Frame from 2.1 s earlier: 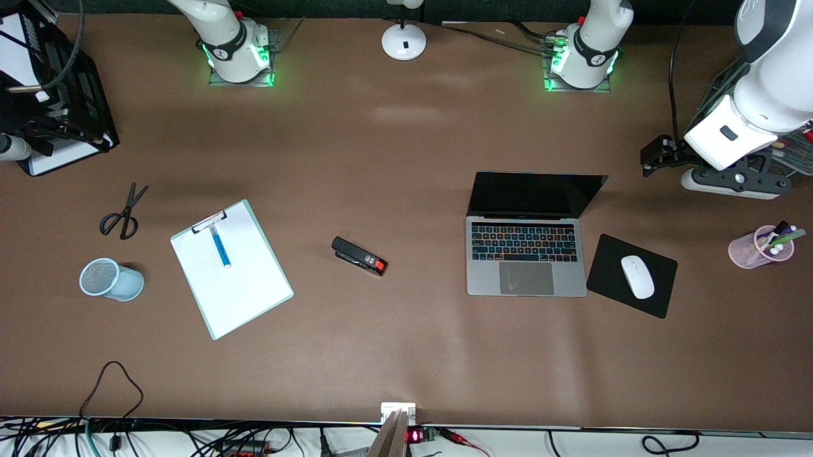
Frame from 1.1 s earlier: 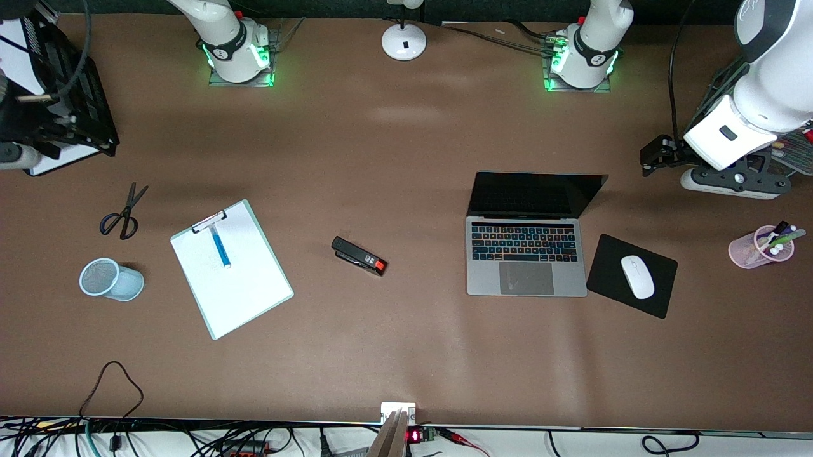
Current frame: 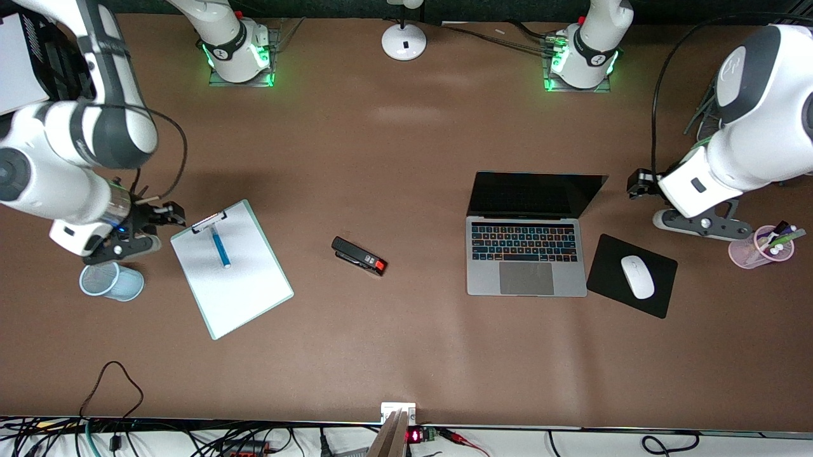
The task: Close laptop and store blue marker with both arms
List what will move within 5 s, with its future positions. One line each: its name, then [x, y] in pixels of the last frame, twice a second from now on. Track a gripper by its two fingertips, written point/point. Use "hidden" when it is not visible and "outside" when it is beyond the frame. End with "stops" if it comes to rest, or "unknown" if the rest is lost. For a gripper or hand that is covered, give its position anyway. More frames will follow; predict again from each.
silver laptop: [531, 234] [531, 234] [531, 234] [531, 235] [531, 238] [527, 253] stops
blue marker: [220, 245] [220, 245] [220, 245] [220, 245] [220, 245] [220, 245] hidden hidden [158, 240] [117, 241] [101, 253]
robot's left gripper: [632, 196]/[668, 202] [615, 182]/[617, 182] [560, 139]/[561, 139] [534, 150]/[534, 150] [540, 183]/[541, 183] [539, 214]/[539, 214] [534, 240]/[534, 240] [537, 263]/[537, 263] [531, 269]/[532, 269] stops
robot's right gripper: [152, 230]/[180, 223] [185, 248]/[205, 241] [200, 258]/[217, 250] [209, 262]/[224, 254] [211, 264]/[225, 257] [215, 267]/[227, 261] [218, 266]/[224, 263] [208, 276]/[214, 273] [170, 262]/[175, 257] [124, 254]/[128, 247] [84, 262]/[88, 254]

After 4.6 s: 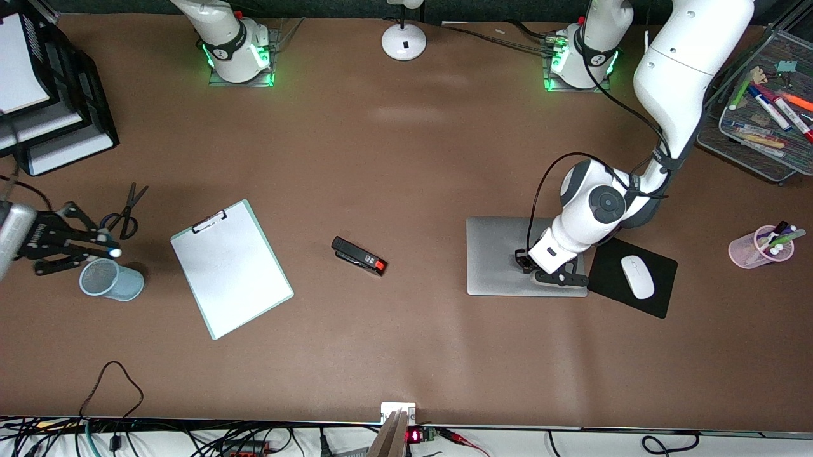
blue marker: [108, 241] [99, 256] [90, 271] [97, 273] [106, 274] stops
robot's left gripper: [525, 271]/[525, 271] [526, 272]/[527, 272] [551, 256]/[552, 256] [584, 219]/[602, 221] [591, 205]/[639, 213] [621, 174]/[674, 180] [647, 186]/[700, 187] [646, 170]/[698, 171] [646, 170]/[698, 172] [639, 168]/[691, 171] [639, 168]/[691, 171]
robot's right gripper: [115, 255]/[119, 248] [85, 266]/[89, 258] [89, 273]/[93, 266] [96, 272]/[100, 265] [98, 277]/[107, 261] [72, 285]/[92, 247] [74, 277]/[91, 240] [61, 267]/[90, 235] [89, 225]/[128, 206] [124, 169]/[173, 167] [116, 146]/[167, 146]

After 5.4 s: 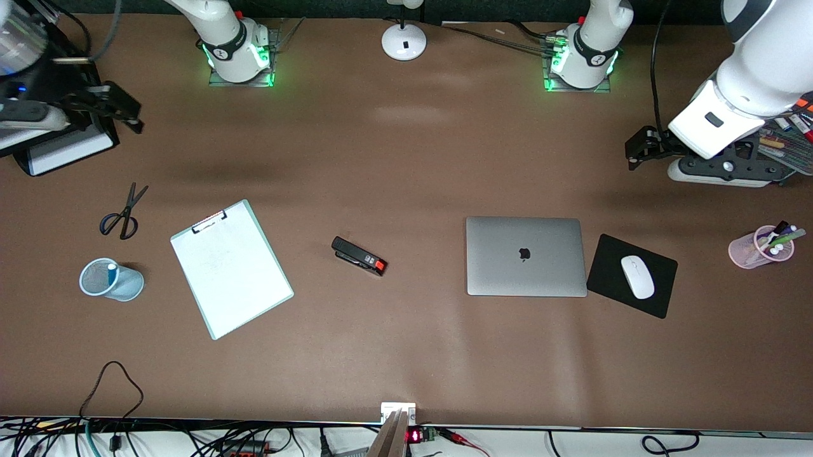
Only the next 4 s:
robot's right gripper: [89, 128]/[140, 130] [60, 137]/[110, 143] [49, 143]/[102, 142] [46, 142]/[98, 144] [44, 141]/[96, 143] [54, 134]/[105, 136] stops

